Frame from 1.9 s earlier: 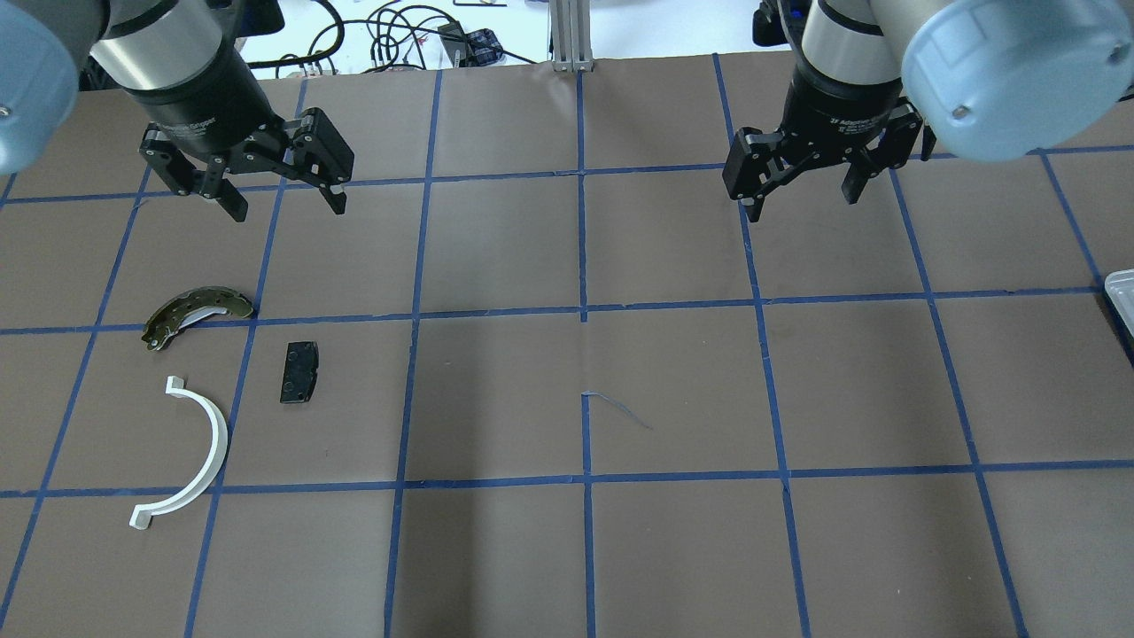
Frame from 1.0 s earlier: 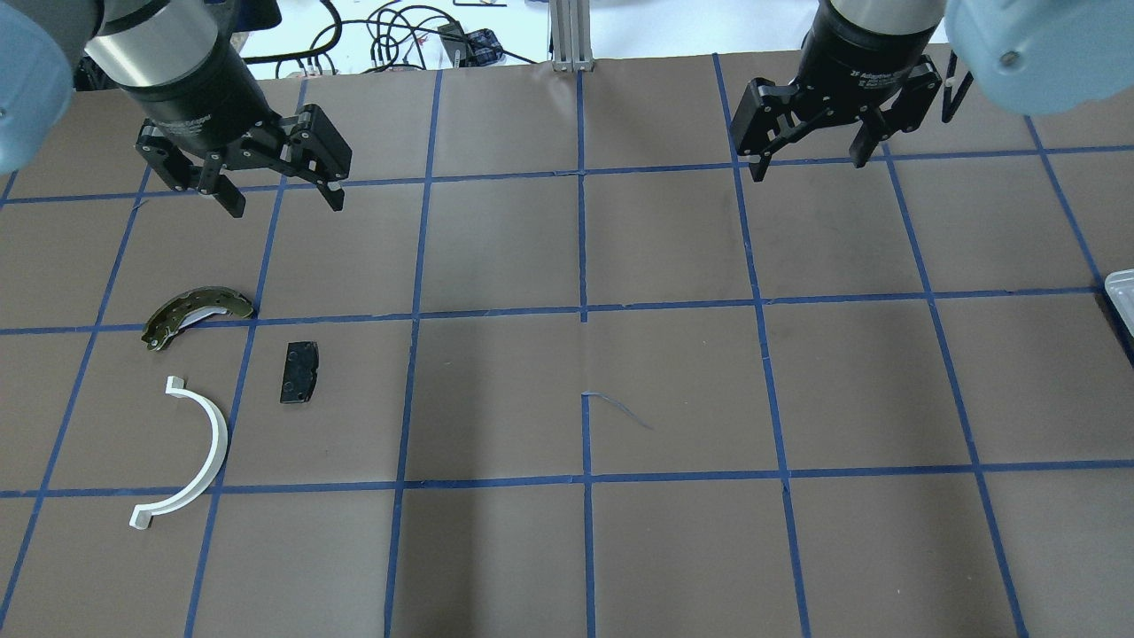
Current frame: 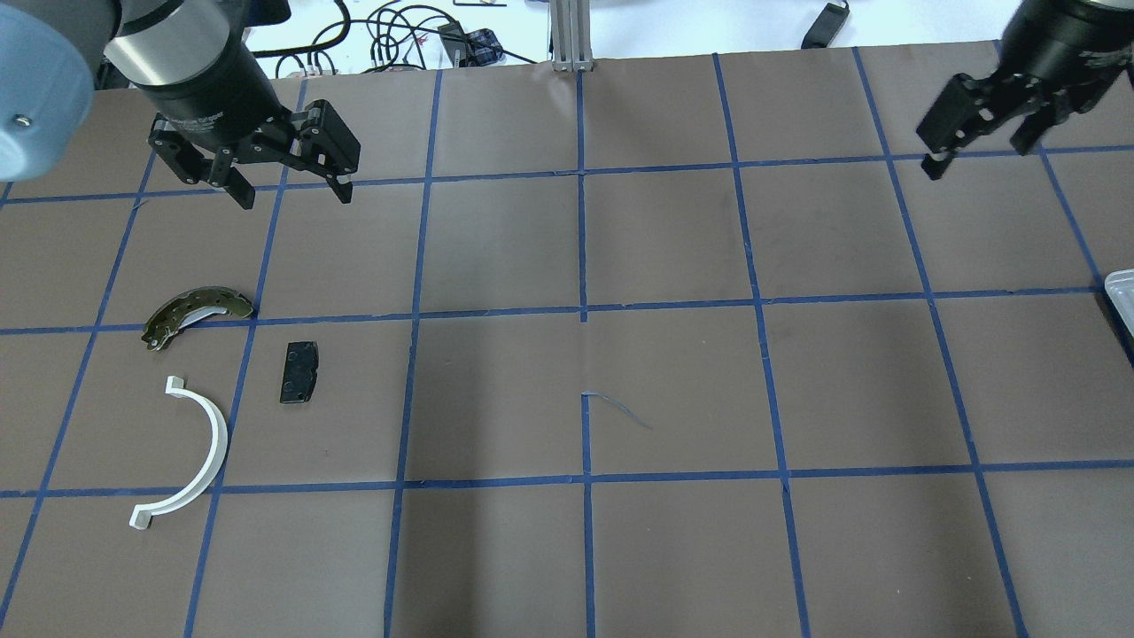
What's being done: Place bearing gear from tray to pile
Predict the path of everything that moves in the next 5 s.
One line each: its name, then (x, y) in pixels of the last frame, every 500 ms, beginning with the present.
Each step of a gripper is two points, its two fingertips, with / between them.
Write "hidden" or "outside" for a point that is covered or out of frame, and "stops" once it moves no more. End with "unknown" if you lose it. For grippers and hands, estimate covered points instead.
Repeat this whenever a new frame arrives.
robot's right gripper: (940, 173)/(1025, 149) outside outside outside outside outside outside outside outside outside outside

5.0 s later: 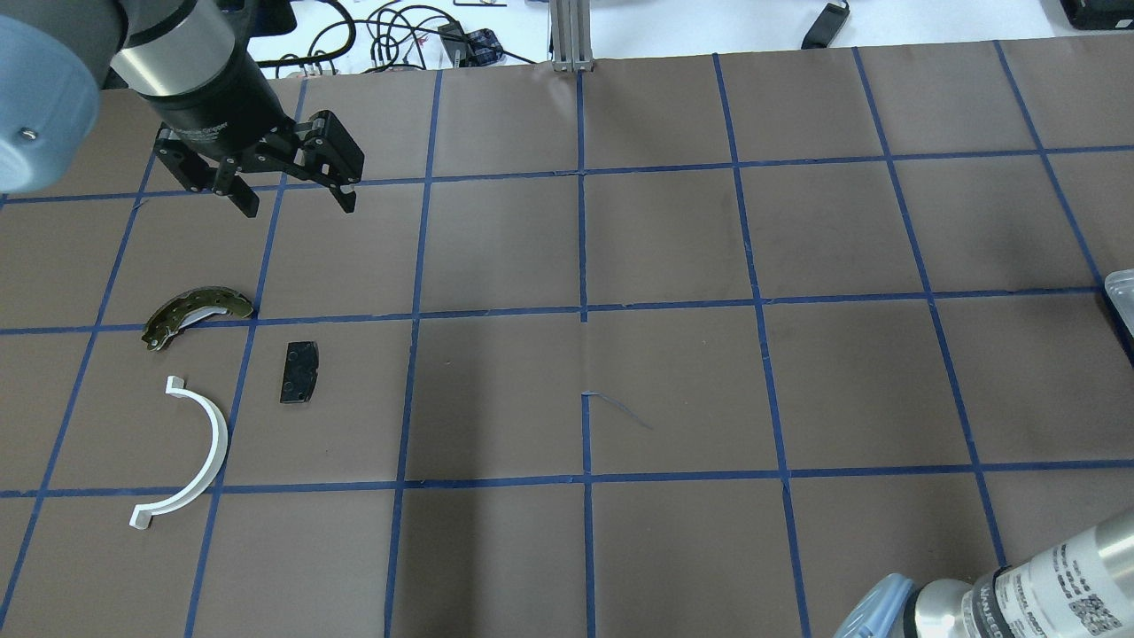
small black bearing gear: hidden hidden hidden hidden hidden (567, 347) (540, 341) stops
robot's left gripper: (260, 210)/(349, 205) (260, 210)/(349, 206) (260, 208)/(349, 204) (261, 209)/(350, 204) (263, 209)/(352, 205) (264, 210)/(352, 206) (264, 211)/(353, 207) (286, 212)/(372, 207) (402, 239)/(482, 237) (454, 272)/(524, 274) (477, 297)/(539, 299)
robot's right gripper: outside (1101, 240)/(1118, 236) (923, 230)/(941, 227) (711, 275)/(729, 276) (591, 334)/(608, 337) (559, 341)/(580, 344) (623, 285)/(688, 286) (810, 238)/(880, 223) (1035, 268)/(1092, 232) outside outside

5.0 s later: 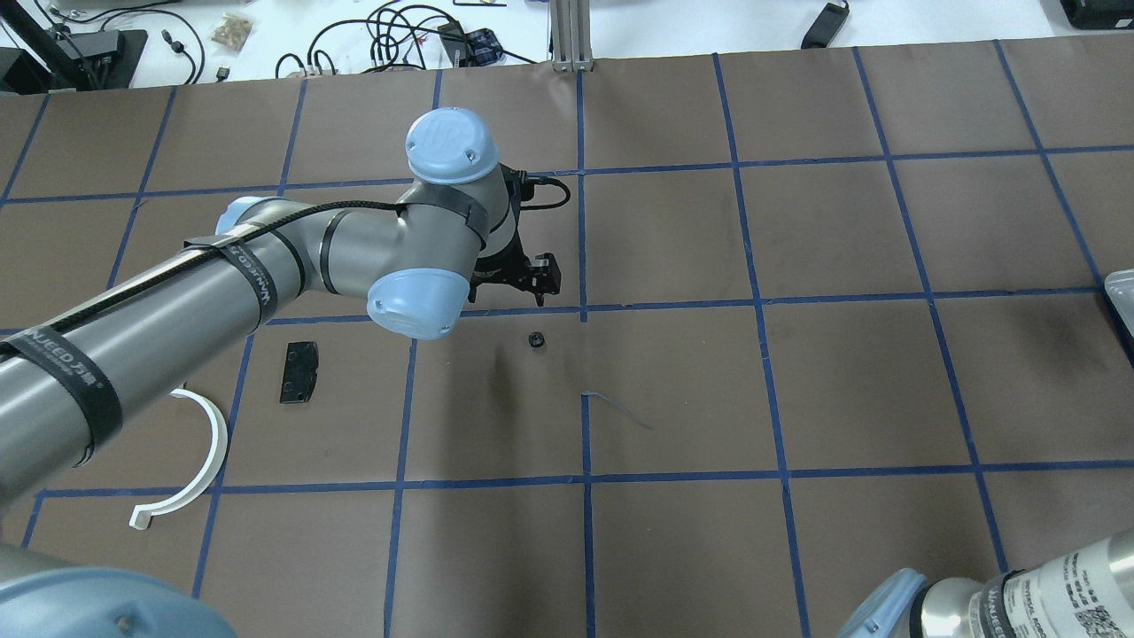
small black bearing gear: (537, 340) (537, 340) (537, 340) (534, 336) (510, 322) (394, 316) (279, 350) (262, 399) (260, 421) stops
robot's left gripper: (476, 296)/(539, 299) (499, 325)/(559, 327) (513, 339)/(563, 341) (530, 337)/(545, 338) (507, 320)/(522, 320) (385, 308)/(401, 308) (268, 350)/(284, 352) (253, 402)/(268, 404) (245, 408)/(270, 411) (218, 377)/(277, 383) (244, 335)/(307, 338)
robot's right gripper: outside outside outside outside outside outside (1093, 234)/(1109, 226) (879, 216)/(897, 213) (673, 272)/(691, 273) (568, 353)/(585, 354) (541, 369)/(559, 370)

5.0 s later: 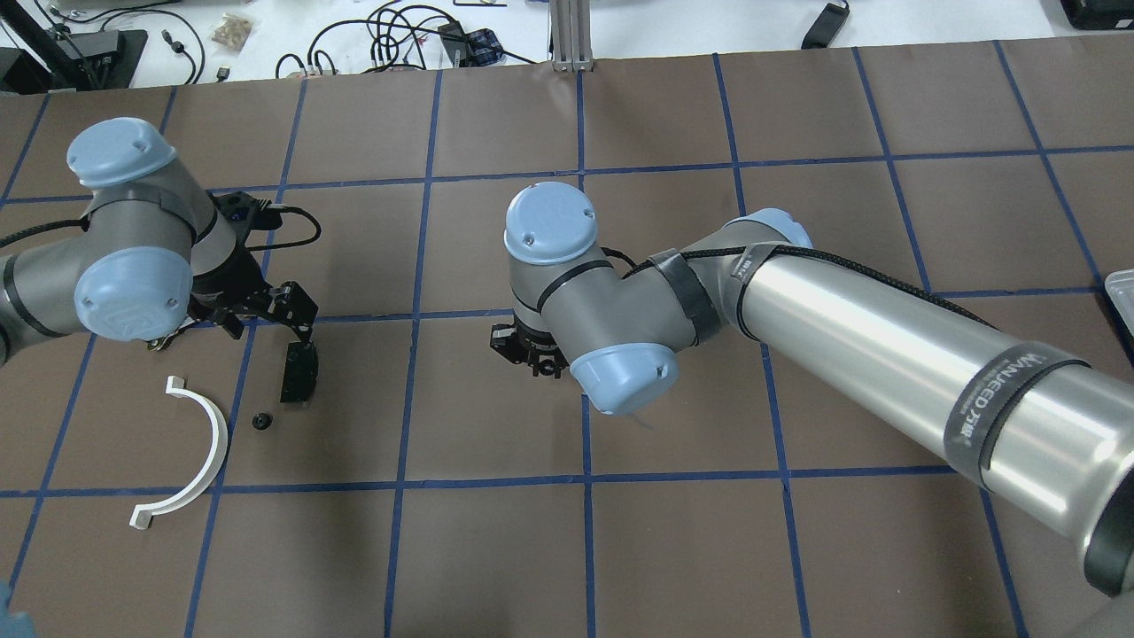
small black bearing gear: hidden (546, 378) (546, 378) (546, 378) (534, 370) (505, 351) (476, 332) (359, 337) (259, 347) (255, 361) (257, 369)
robot's left gripper: (244, 336)/(306, 338) (322, 323)/(388, 318) (436, 334)/(501, 326) (505, 363)/(569, 359) (520, 383)/(574, 380) (540, 375)/(558, 374) (479, 332)/(496, 332) (320, 325)/(335, 329) (251, 347)/(266, 350) (248, 366)/(263, 368) (249, 363)/(271, 365)
robot's right gripper: (541, 369)/(559, 370) (562, 321)/(619, 325) (681, 237)/(755, 237) (742, 219)/(831, 214) (785, 236)/(878, 220) (801, 203)/(899, 187) (799, 194)/(897, 186) (806, 192)/(905, 185) stops

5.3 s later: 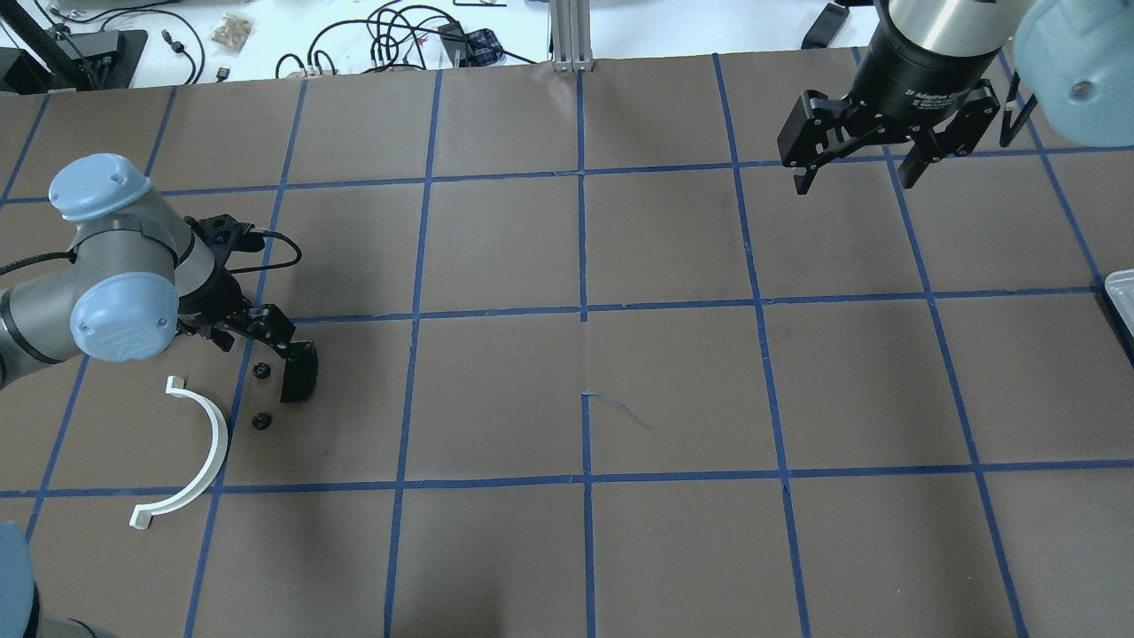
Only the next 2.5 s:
robot's left gripper: (237, 348)/(285, 353) (232, 271)/(304, 273) (295, 213)/(382, 215) (307, 198)/(394, 201) (290, 203)/(379, 205) (271, 213)/(364, 213)

